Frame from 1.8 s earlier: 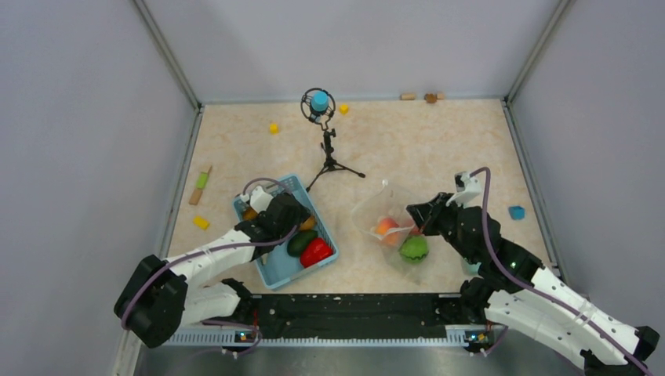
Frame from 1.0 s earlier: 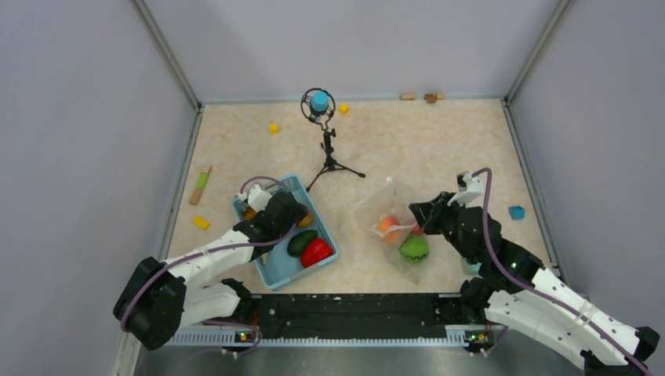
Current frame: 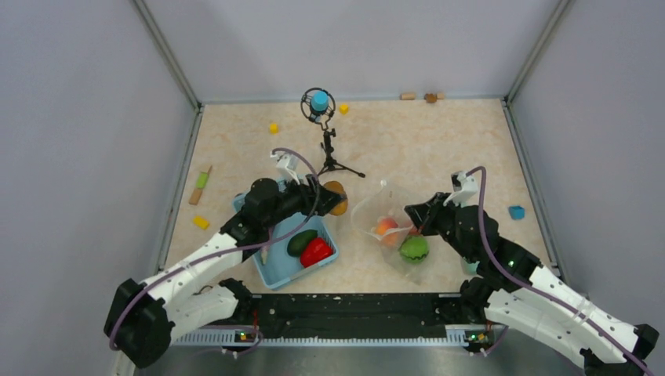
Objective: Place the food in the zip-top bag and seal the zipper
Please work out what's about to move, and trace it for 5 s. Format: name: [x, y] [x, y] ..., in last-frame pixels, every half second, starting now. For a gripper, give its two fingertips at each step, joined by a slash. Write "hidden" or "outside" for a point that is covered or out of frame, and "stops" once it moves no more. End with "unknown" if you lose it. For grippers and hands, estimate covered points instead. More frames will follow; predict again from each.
clear zip-top bag: [394, 228] [397, 232] [390, 236] [386, 239] [386, 239] [380, 236] [376, 235] stops
brown potato: [336, 198] [378, 206] [383, 211] [387, 217] [392, 223] stops
dark green avocado: [301, 242] [301, 242] [301, 242] [301, 242] [301, 242] [301, 242] [301, 242] [301, 242] [301, 242] [300, 244] [297, 229]
orange peach: [387, 231] [388, 236] [380, 240] [376, 242] [377, 240] [375, 240] stops
light green cabbage: [414, 248] [415, 249] [401, 256] [393, 262] stops
red tomato: [414, 230] [412, 233] [403, 238] [398, 242] stops
robot's left gripper: [330, 194]/[344, 195] [371, 202]/[385, 213] [372, 204]/[390, 215] [373, 204]/[395, 220] [356, 199]/[380, 214] [311, 213]/[340, 215] [276, 242]/[305, 233] [269, 244]/[295, 232] [280, 244]/[305, 236] [288, 244]/[308, 239] [278, 237]/[298, 230]
robot's right gripper: [407, 206]/[407, 206] [402, 207]/[402, 207] [392, 212]/[392, 212] stops

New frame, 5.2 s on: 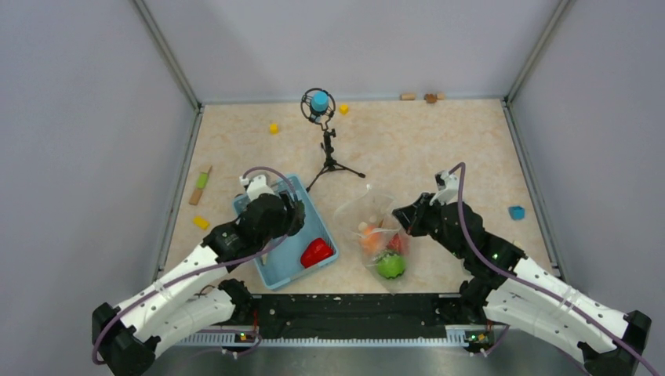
light blue plastic basket: [286, 232] [286, 232] [286, 232] [286, 232] [286, 232] [286, 232] [286, 232] [288, 235] [291, 242] stops
clear zip-top bag: [374, 235] [379, 240] [382, 243] [382, 246] [379, 244] [377, 244] [376, 244] [377, 244] [380, 244] stops
dark green avocado: [296, 215] [348, 214] [371, 220] [369, 226] [363, 228] [360, 229] [359, 230] [360, 229] [364, 226] [368, 224] [370, 224]
red bell pepper: [316, 252] [316, 252] [316, 252] [316, 252] [316, 252] [316, 252] [317, 252] [324, 252] [329, 250] [328, 247] [333, 234]
purple eggplant: [268, 237] [268, 237] [268, 237] [268, 237] [268, 237] hidden hidden [269, 237] [271, 250] [274, 257] [275, 257]
robot's left gripper: [284, 220]/[303, 213] [338, 211]/[355, 215] [362, 216]/[378, 225] [363, 216]/[384, 229] [337, 207]/[362, 218] [295, 225]/[324, 225] [291, 247]/[319, 248] [301, 249]/[329, 253] [314, 243]/[339, 247] [320, 241]/[340, 244] [310, 229]/[330, 231]

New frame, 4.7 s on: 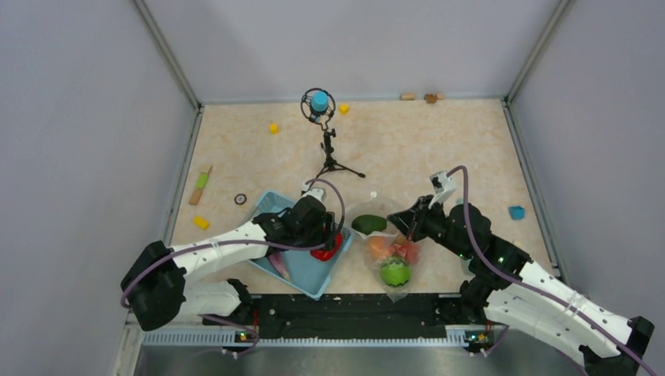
clear zip-top bag: [383, 244] [386, 245] [388, 246] [390, 248] [389, 254] [384, 259] [385, 255] [386, 253] [387, 253] [392, 248] [383, 221]
dark green avocado: [369, 223] [370, 224] [373, 226] hidden hidden hidden [366, 242] [367, 243] [368, 244] [378, 243] [378, 217]
red bell pepper: [326, 246] [339, 223] [356, 220] [368, 225] [373, 232] [380, 242] [385, 246] [387, 247] [389, 247] [395, 246] [391, 221]
orange peach: [379, 248] [381, 248] [383, 250] [383, 251] [382, 253] [375, 260] hidden hidden hidden hidden [363, 227]
light green cabbage: [395, 272] [396, 273] [396, 274] [396, 277] [396, 279] [393, 281] [403, 276] [407, 275] [408, 275] [409, 272] [375, 246]
robot's left gripper: [314, 240]/[334, 243] [317, 216]/[336, 219] [347, 214]/[363, 223] [355, 213]/[370, 224] [368, 227]/[377, 245] [374, 226]/[385, 249] [350, 211]/[370, 231] [334, 218]/[355, 227] [352, 228]/[357, 230] [369, 227]/[369, 227] [377, 197]/[377, 197]
robot's right gripper: [389, 215]/[389, 215] [393, 215]/[393, 215] [388, 221]/[388, 221] [385, 224]/[385, 224] [383, 222]/[383, 222] [383, 223]/[383, 223] [390, 221]/[390, 221] [390, 222]/[390, 222] [392, 222]/[392, 222] [397, 217]/[397, 217] [407, 209]/[420, 207]

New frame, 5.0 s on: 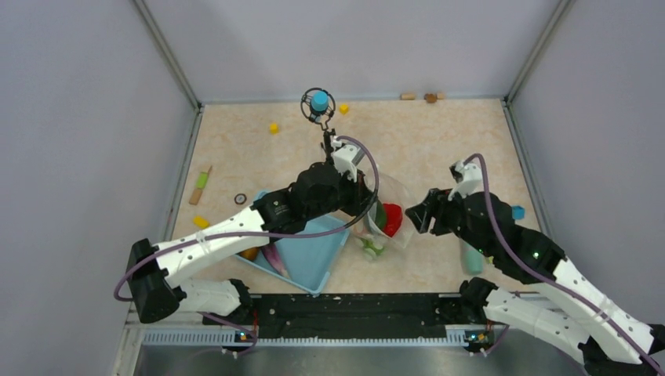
clear zip-top bag: [382, 219] [381, 217] [379, 214] [378, 213] [387, 212] [397, 210] [389, 212] [386, 213] stops
dark green avocado: [378, 215] [376, 211] [374, 207] [373, 205] [375, 203] [377, 201] [369, 206] [366, 209] stops
red bell pepper: [391, 219] [389, 214] [388, 210] [388, 207] [395, 205] [405, 204] [399, 210] [396, 213] stops
orange peach: [363, 227] [363, 226] [363, 225] [363, 224] [373, 224] [386, 223] [381, 222] stops
light green cabbage: [373, 244] [377, 242] [381, 240] [383, 239] [396, 237] [412, 235] stops
red tomato: hidden hidden hidden [388, 222] [396, 221] [408, 219] hidden hidden hidden hidden hidden
robot's left gripper: [377, 197]/[377, 197] [375, 190]/[375, 190] [367, 189]/[367, 189] [364, 191]/[364, 191] [360, 190]/[360, 190] [368, 190]/[368, 190] [334, 198]/[359, 200] [276, 228]/[306, 220] [257, 244]/[284, 231] [265, 246]/[283, 236] [272, 243]/[285, 237]
robot's right gripper: [407, 209]/[423, 206] [408, 212]/[429, 211] [402, 220]/[420, 221] [402, 210]/[420, 211] [413, 200]/[413, 200] [422, 197]/[422, 197] [407, 213]/[407, 213] [403, 215]/[404, 214] stops

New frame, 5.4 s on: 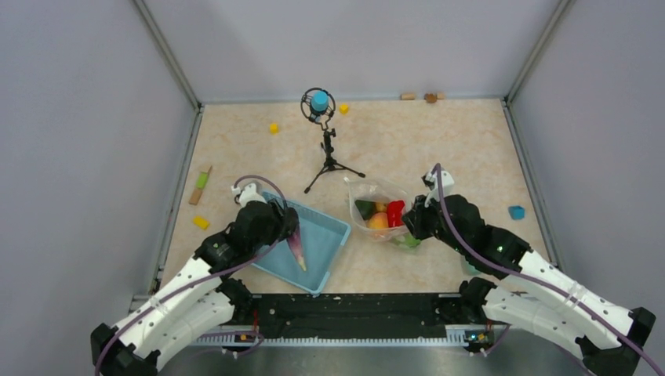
purple eggplant: [294, 237] [337, 209] [371, 208] [388, 211] [384, 212] [376, 225] [378, 227] stops
orange-brown round fruit: hidden [248, 249] [248, 249] [248, 249] [248, 249] [248, 249] [248, 249] hidden [248, 249] [251, 249] [268, 249]
robot's left gripper: [285, 225]/[296, 220] [330, 193]/[338, 197] [391, 193]/[390, 210] [398, 202]/[396, 218] [391, 206]/[389, 221] [388, 200]/[386, 224] [372, 191]/[381, 219] [287, 204]/[316, 200] [239, 240]/[267, 225] [241, 244]/[268, 230] [257, 243]/[282, 232]

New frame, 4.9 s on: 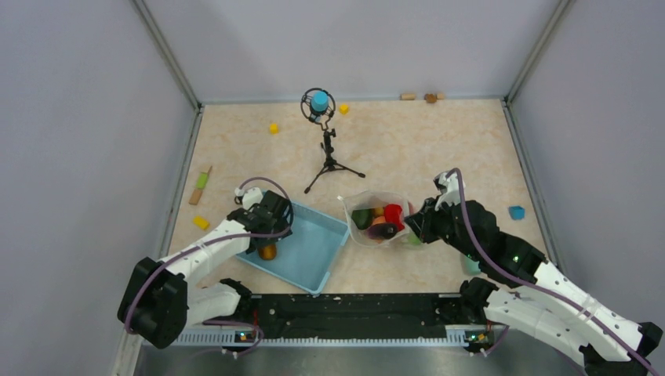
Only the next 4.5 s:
red bell pepper: [393, 216] [393, 216] [393, 216] [393, 216] [393, 216] [393, 216] [391, 219] [390, 221] [384, 227] hidden
purple eggplant: [380, 231] [380, 231] [380, 231] [380, 231] [380, 231] [380, 231] [376, 234] [372, 237] [361, 243] [361, 243]
orange-brown round fruit: [267, 249] [273, 249] [278, 249] [304, 233] [343, 210] [367, 211] [367, 216] [368, 221] [363, 224] [363, 224]
red tomato: [408, 212] [408, 212] [408, 212] [408, 212] [408, 212] [408, 212] [406, 213] [404, 215] [398, 222] hidden
robot's left gripper: [255, 244]/[281, 232] [264, 249]/[285, 240] [272, 250]/[287, 244] [290, 220]/[303, 214] [351, 197]/[363, 201] [365, 195]/[379, 200] [359, 193]/[382, 202] [337, 201]/[360, 215] [286, 194]/[313, 195] [282, 203]/[309, 202]
robot's right gripper: [406, 217]/[407, 216] [406, 217]/[407, 216] [406, 216]/[407, 216] [406, 216]/[407, 216] [406, 217]/[407, 216] [406, 217]/[407, 216] [405, 217]/[407, 216] [408, 210]/[409, 210] [401, 205]/[408, 203] [374, 238]/[390, 230]

